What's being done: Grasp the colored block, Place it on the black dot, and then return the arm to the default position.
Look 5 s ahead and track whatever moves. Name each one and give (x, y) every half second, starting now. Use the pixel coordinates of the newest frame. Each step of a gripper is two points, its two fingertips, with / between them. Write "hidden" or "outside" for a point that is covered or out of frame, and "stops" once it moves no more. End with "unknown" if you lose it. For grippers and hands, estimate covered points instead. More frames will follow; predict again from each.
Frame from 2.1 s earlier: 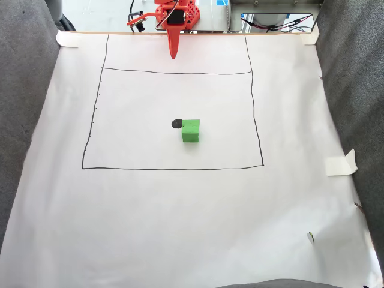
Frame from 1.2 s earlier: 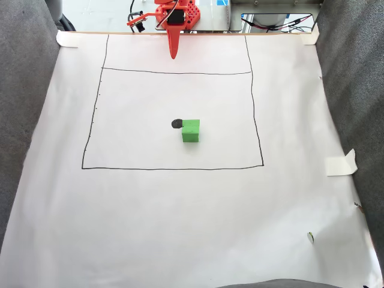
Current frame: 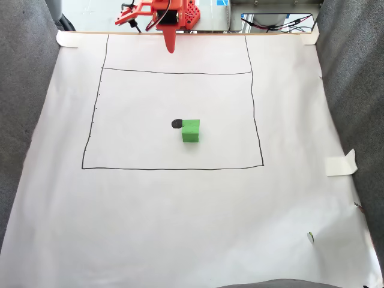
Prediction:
gripper: (172, 52)/(172, 52) (171, 75)/(171, 75) (172, 79)/(172, 79) (174, 93)/(174, 93) (181, 106)/(181, 106) (184, 113)/(184, 113) (188, 116)/(188, 116) (191, 117)/(191, 117) (191, 121)/(190, 127) (190, 118)/(187, 137) (190, 117)/(186, 140)

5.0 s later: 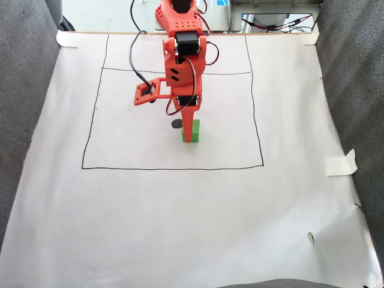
green block: (191, 130) (191, 130) (191, 130) (189, 127) (186, 122) (180, 116) (175, 117) (174, 118) (174, 119) (175, 119) (180, 119)
gripper: (190, 117)/(186, 140) (190, 119)/(187, 141) (190, 120)/(188, 134) (187, 122)/(186, 128) (185, 119)/(184, 125) (180, 112)/(178, 118) (174, 112)/(171, 118) (173, 114)/(171, 120) (174, 115)/(171, 121) (175, 115)/(173, 121) (180, 115)/(178, 121)

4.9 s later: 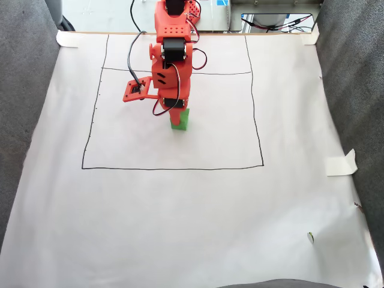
gripper: (180, 115)/(178, 121) (179, 114)/(178, 120) (175, 115)/(173, 121) (175, 115)/(173, 121) (176, 114)/(173, 128) (177, 112)/(171, 138) (177, 104)/(169, 137) (170, 68)/(159, 96) (171, 45)/(171, 45) (168, 30)/(168, 30) (163, 47)/(162, 46)

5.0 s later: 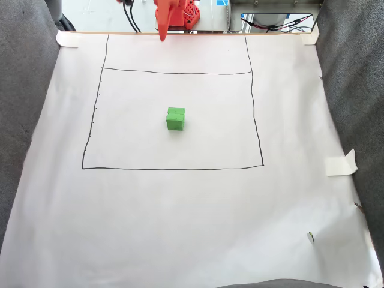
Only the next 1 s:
gripper: (163, 47)/(162, 46) (170, 62)/(170, 62) (175, 61)/(175, 61)

